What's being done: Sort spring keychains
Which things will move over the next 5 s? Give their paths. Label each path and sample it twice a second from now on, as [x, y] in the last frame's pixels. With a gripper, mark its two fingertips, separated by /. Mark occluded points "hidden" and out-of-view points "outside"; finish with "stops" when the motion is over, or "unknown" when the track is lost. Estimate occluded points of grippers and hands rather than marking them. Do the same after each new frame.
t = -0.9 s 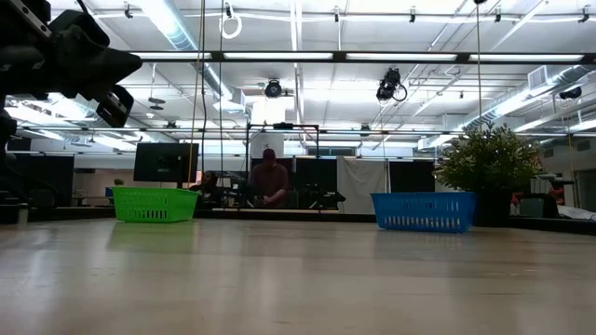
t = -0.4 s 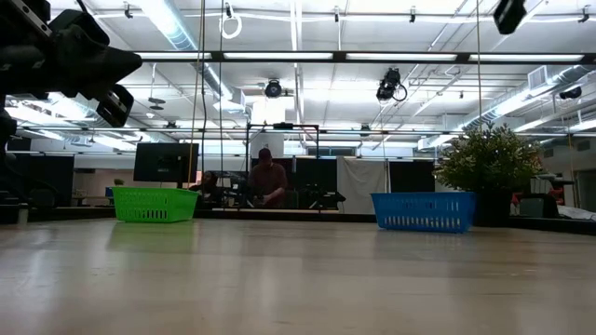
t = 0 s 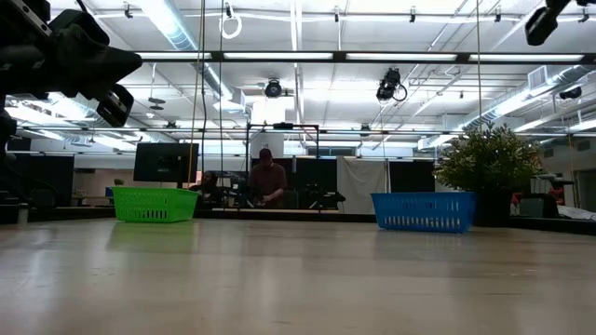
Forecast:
robot's right gripper: outside outside [483, 25]/[483, 25] [474, 78]/[474, 78] [475, 86]/[475, 86] stops

